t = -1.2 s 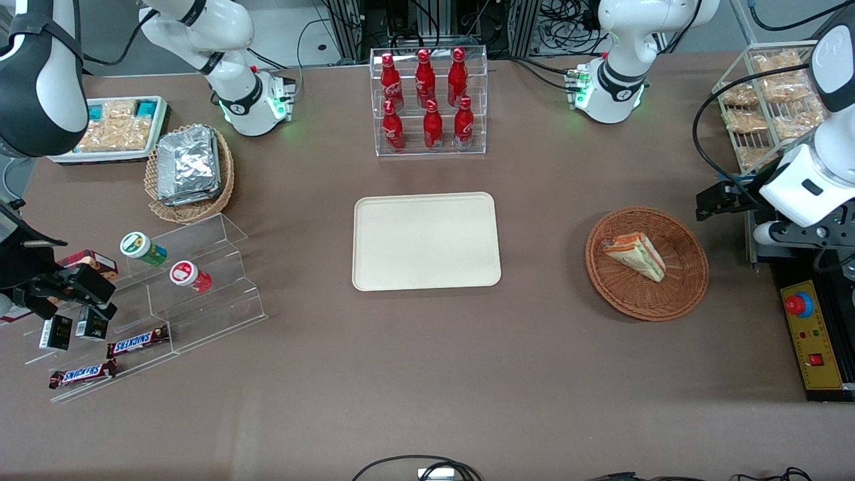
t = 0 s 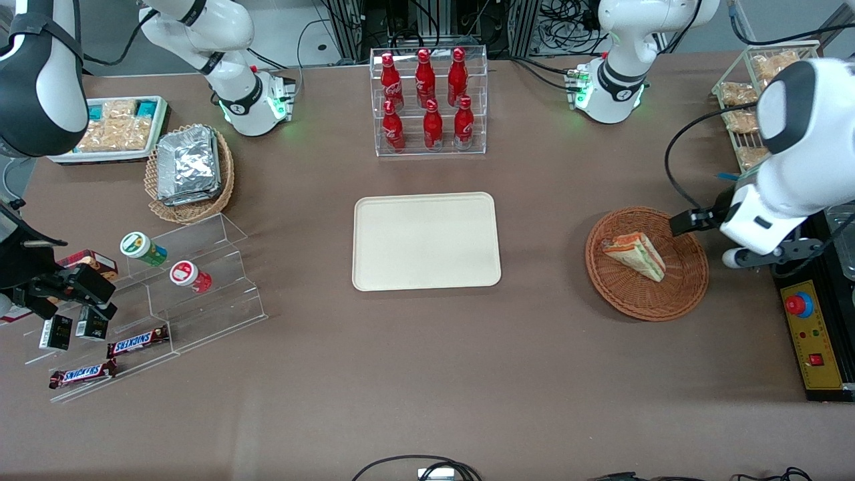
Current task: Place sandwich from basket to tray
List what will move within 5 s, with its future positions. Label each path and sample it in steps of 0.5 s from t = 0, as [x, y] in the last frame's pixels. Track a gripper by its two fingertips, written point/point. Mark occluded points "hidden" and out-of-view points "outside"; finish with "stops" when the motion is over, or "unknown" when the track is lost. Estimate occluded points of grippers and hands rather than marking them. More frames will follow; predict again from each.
wrapped triangular sandwich: [636, 255] [636, 255] [636, 255] [636, 255] [636, 255] [637, 256] [642, 257] [644, 261] [612, 267] [551, 270] [504, 248]
gripper: [675, 232]/[721, 224] [653, 252]/[689, 233] [637, 256]/[664, 232] [628, 255]/[649, 230] [625, 260]/[644, 235] [628, 256]/[637, 244] [634, 255]/[638, 249] [647, 254]/[651, 249] [601, 259]/[607, 255] [540, 252]/[547, 250] [494, 231]/[501, 231]

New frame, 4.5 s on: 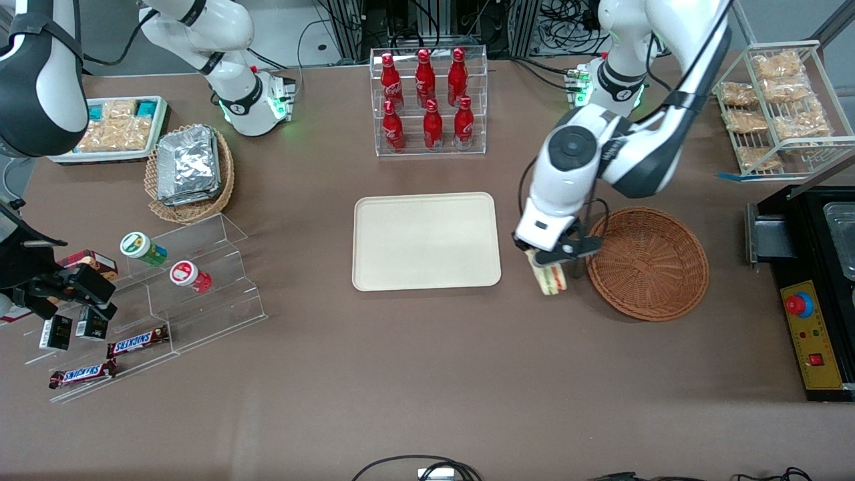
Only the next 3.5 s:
wrapped triangular sandwich: [546, 270] [501, 246] [474, 232] [468, 228] [466, 227] hidden [466, 227] [466, 227]
gripper: [536, 250]/[543, 248] [491, 229]/[498, 229] [470, 217]/[476, 218] [459, 214]/[479, 217] [452, 220]/[486, 224] [468, 254]/[506, 248] [508, 272]/[548, 255] [564, 270]/[608, 251]

